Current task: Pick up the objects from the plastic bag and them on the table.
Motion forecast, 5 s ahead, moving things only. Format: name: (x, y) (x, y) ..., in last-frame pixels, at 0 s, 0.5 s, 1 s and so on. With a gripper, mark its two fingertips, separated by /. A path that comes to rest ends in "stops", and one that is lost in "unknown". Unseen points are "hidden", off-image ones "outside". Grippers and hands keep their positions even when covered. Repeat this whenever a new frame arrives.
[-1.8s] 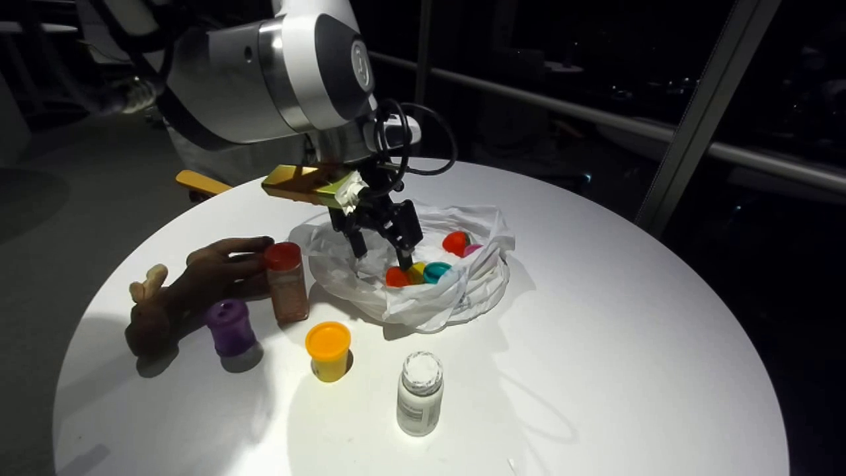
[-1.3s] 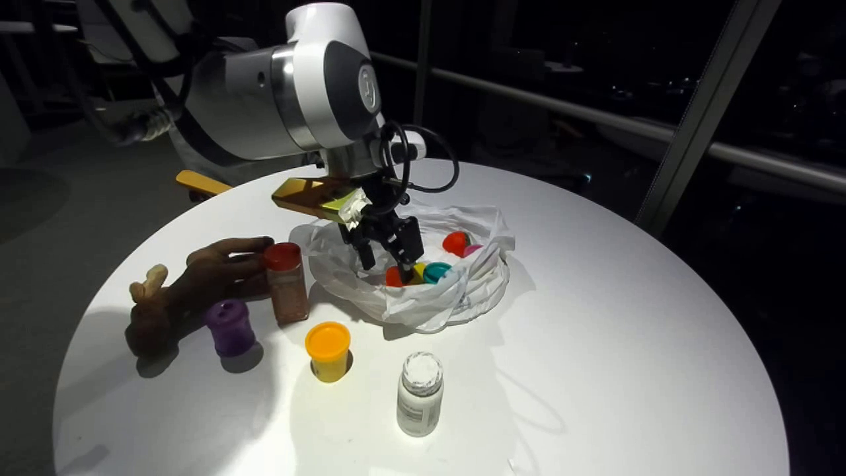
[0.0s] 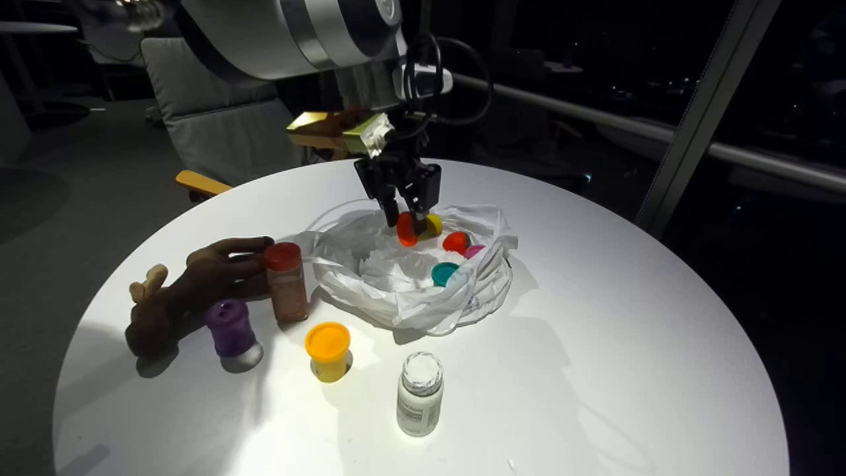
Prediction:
yellow tub with red-orange lid: (419, 227) (411, 234) (348, 328) (336, 385) (330, 423) (333, 431) stops
gripper: (421, 232)/(396, 226) (417, 234)/(388, 229) (360, 329)/(317, 325) (352, 380)/(303, 384) (341, 434)/(294, 432) (401, 353)/(320, 351) (401, 204)/(327, 201) (408, 222)/(352, 217) (430, 233)/(384, 231) (456, 228)/(412, 227) (476, 244)/(433, 240)

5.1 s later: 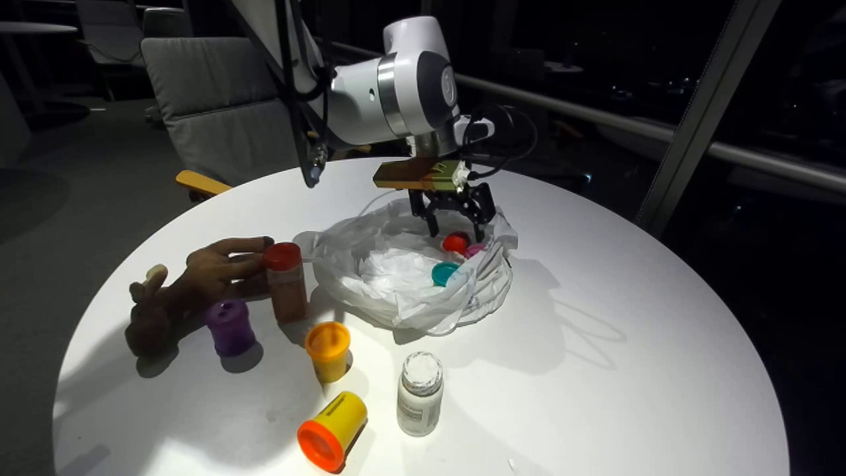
red toy strawberry: (456, 243) (458, 243) (463, 246) (478, 204) (507, 225) (517, 282) (513, 339) (518, 353) stops
gripper: (480, 240)/(437, 236) (475, 243)/(450, 240) (478, 246)/(456, 244) (489, 202)/(464, 200) (542, 200)/(509, 198) (518, 322)/(488, 311) (529, 347)/(499, 334) (565, 327)/(508, 300) (512, 211)/(461, 187) (413, 232)/(386, 204) (393, 278)/(381, 244)

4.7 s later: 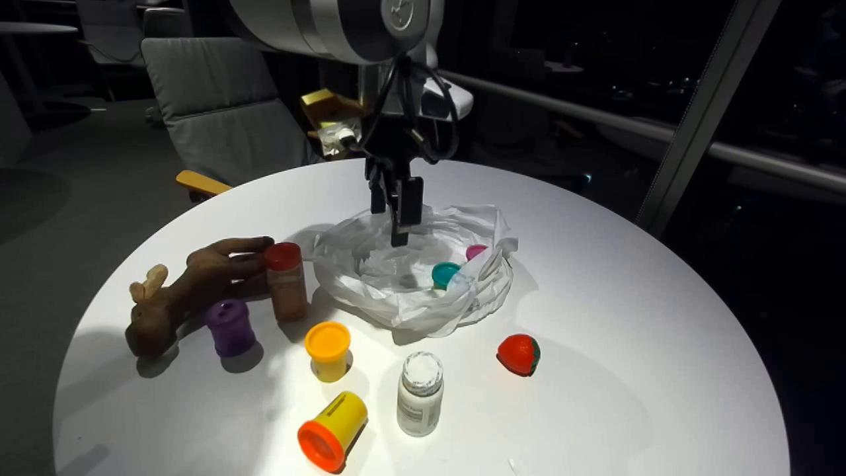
tub with teal lid: (446, 282) (446, 282) (446, 282) (446, 282) (445, 269) (443, 244) (441, 220) (460, 246) (474, 320) (489, 387) (499, 414)
gripper: (400, 246)/(379, 216) (394, 287)/(386, 252) (418, 284)/(414, 248) (432, 292)/(433, 255) (440, 294)/(442, 270) (448, 289)/(449, 269) (430, 224)/(425, 206) (458, 249)/(448, 223) (470, 333)/(458, 297) (497, 415)/(480, 377) (505, 425)/(475, 367)

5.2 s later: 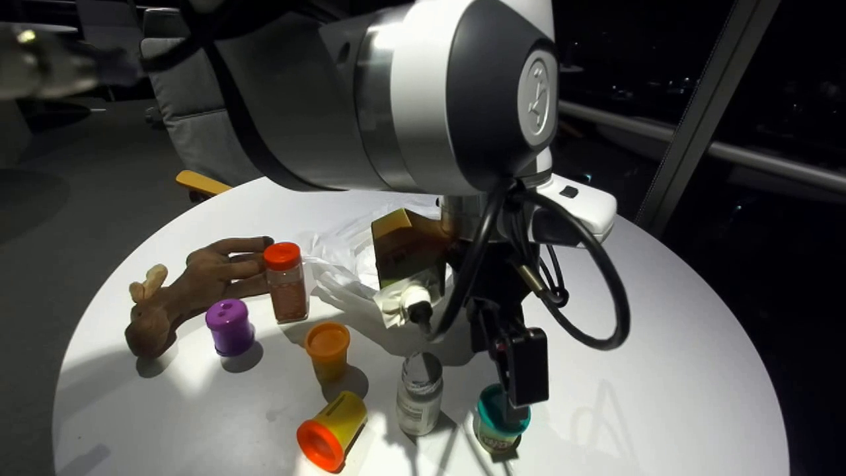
yellow tub with pink lid: hidden (473, 260) (473, 260) (473, 260) (473, 260) (475, 261) (477, 262) (478, 263) (475, 259) (478, 254) (480, 243)
gripper: (516, 418)/(482, 355) (521, 247)/(476, 216) (434, 176)/(408, 155) (423, 248)/(409, 221) (449, 258)/(442, 231) (455, 264)/(454, 239) (477, 276)/(481, 251) (489, 281)/(492, 256) (477, 275)/(479, 250) (482, 282)/(483, 262) (486, 260)/(485, 246)

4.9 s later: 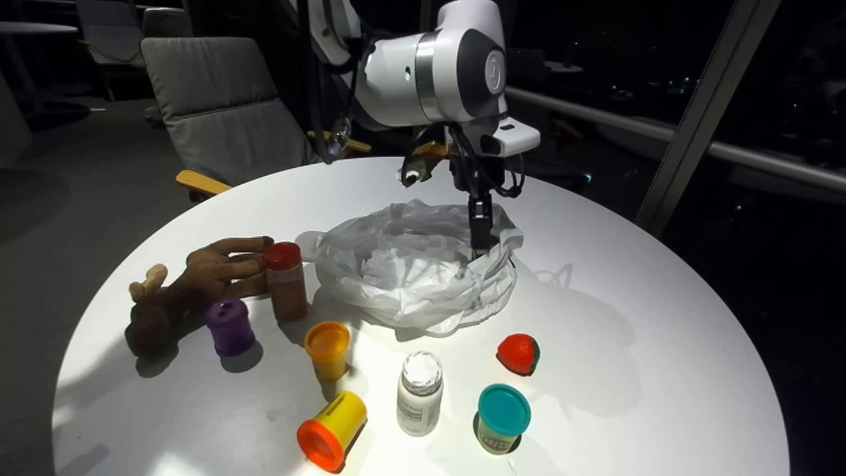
yellow tub with pink lid: (481, 249) (467, 209) (393, 204) (281, 237) (181, 293) (182, 335) (213, 340) (235, 337) (252, 345) (263, 358) (263, 358)
gripper: (485, 266)/(485, 252) (473, 215)/(466, 203) (402, 209)/(387, 200) (298, 241)/(275, 230) (195, 306)/(159, 291) (192, 360)/(151, 351) (240, 340)/(199, 338) (260, 337)/(222, 333) (278, 347)/(238, 345) (295, 334)/(224, 331) (318, 254)/(236, 257)

